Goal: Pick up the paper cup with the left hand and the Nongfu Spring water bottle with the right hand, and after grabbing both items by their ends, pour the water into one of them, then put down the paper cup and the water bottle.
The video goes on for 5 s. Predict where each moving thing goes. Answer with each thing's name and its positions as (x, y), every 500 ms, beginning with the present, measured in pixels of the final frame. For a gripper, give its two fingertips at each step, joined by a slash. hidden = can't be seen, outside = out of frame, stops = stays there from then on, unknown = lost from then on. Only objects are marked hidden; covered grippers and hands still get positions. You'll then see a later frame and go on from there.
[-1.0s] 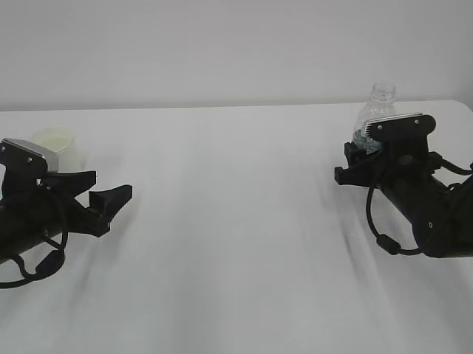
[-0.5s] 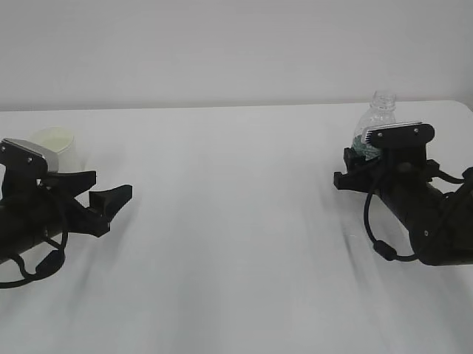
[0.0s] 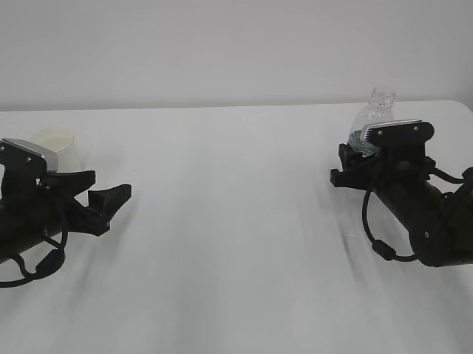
robot's left gripper: (98, 178)/(127, 189) (98, 178)/(127, 189) (98, 178)/(127, 189) (98, 178)/(127, 189) (88, 147)/(119, 161) (39, 82)/(78, 98) outside outside stops
robot's right gripper: (343, 152)/(372, 147) (339, 153)/(375, 147) (345, 163)/(381, 156) (359, 165)/(398, 157) (363, 160)/(404, 151) (376, 126)/(421, 116) (397, 98)/(446, 88) (444, 67)/outside outside outside outside

